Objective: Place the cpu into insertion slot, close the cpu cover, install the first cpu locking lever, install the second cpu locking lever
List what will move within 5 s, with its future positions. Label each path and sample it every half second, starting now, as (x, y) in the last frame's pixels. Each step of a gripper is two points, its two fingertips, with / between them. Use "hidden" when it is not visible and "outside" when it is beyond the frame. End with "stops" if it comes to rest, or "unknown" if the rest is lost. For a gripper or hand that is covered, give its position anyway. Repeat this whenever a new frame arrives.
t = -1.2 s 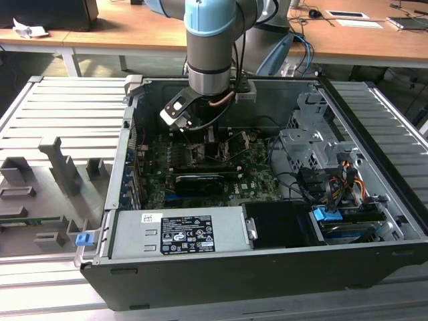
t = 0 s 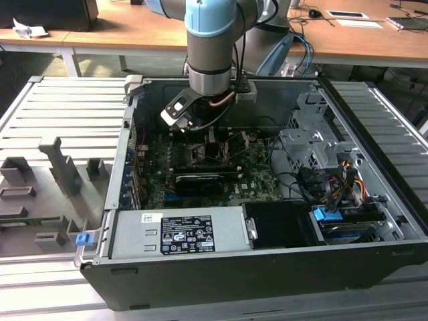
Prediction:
gripper: (209, 162)/(208, 149) (209, 163)/(208, 149) (209, 163)/(208, 149) (209, 160)/(208, 144) (209, 153)/(209, 151) (209, 152)/(209, 152) stops

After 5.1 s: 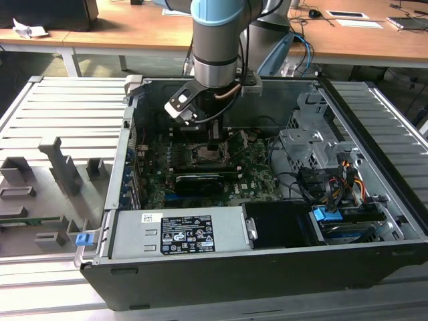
gripper: (212, 151)/(212, 151) (213, 151)/(213, 151) (213, 151)/(213, 151) (213, 149)/(213, 148) (213, 147)/(213, 147) (214, 146)/(214, 146) (214, 143)/(214, 143) (214, 141)/(214, 141) (214, 139)/(214, 139) (214, 137)/(214, 137) (214, 135)/(214, 135)

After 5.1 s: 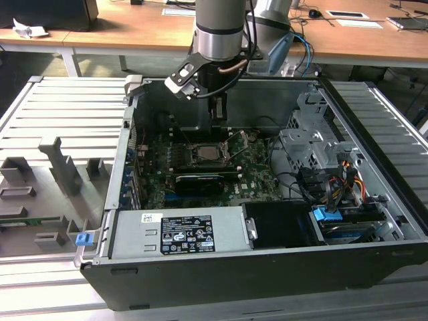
gripper: (215, 135)/(214, 134) (215, 134)/(215, 133) (215, 132)/(215, 132) (216, 129)/(216, 129) (217, 128)/(217, 127) (218, 124)/(218, 124) (221, 124)/(221, 124) (222, 124)/(222, 124) (224, 124)/(224, 124) (226, 124)/(226, 124) (228, 124)/(228, 124)

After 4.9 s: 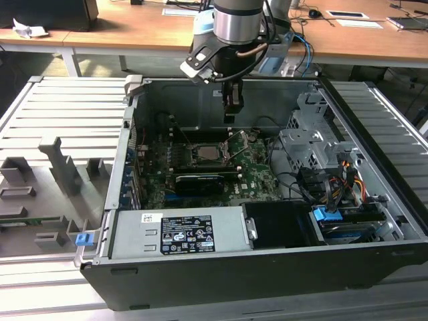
gripper: (228, 124)/(228, 124) (229, 124)/(229, 124) (230, 124)/(230, 124) (231, 124)/(231, 124) (233, 124)/(233, 124) (234, 124)/(234, 124) (235, 124)/(235, 124) (237, 124)/(237, 124) (239, 124)/(239, 124) (241, 125)/(241, 124) (241, 128)/(241, 127)

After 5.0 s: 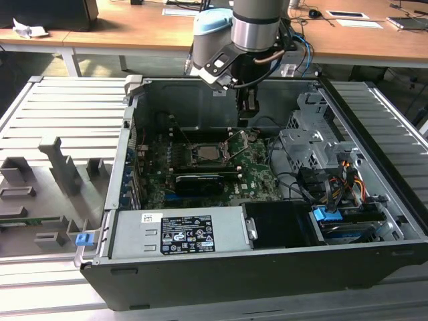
gripper: (241, 128)/(241, 127) (242, 131)/(242, 131) (243, 133)/(243, 132) (244, 133)/(244, 133) (246, 133)/(246, 133) (248, 133)/(248, 133) (251, 133)/(251, 133) (253, 133)/(252, 133) (255, 134)/(255, 133) (258, 134)/(258, 133) (260, 134)/(259, 134)

